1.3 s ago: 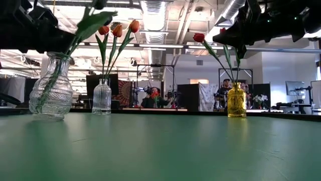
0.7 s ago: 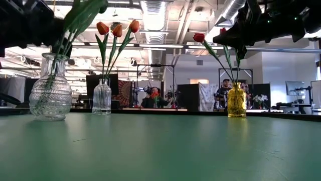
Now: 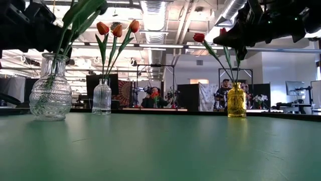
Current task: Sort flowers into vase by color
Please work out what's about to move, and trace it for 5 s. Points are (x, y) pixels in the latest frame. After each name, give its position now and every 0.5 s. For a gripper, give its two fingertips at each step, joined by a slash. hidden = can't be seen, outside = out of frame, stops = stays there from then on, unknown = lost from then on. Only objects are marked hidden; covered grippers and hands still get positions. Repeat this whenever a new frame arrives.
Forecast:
robot's right gripper: (213, 40)/(212, 41) (213, 41)/(213, 42) (216, 54)/(216, 55) (222, 58)/(222, 59) (239, 59)/(239, 60) (246, 64)/(245, 64) (247, 67)/(246, 67) stops

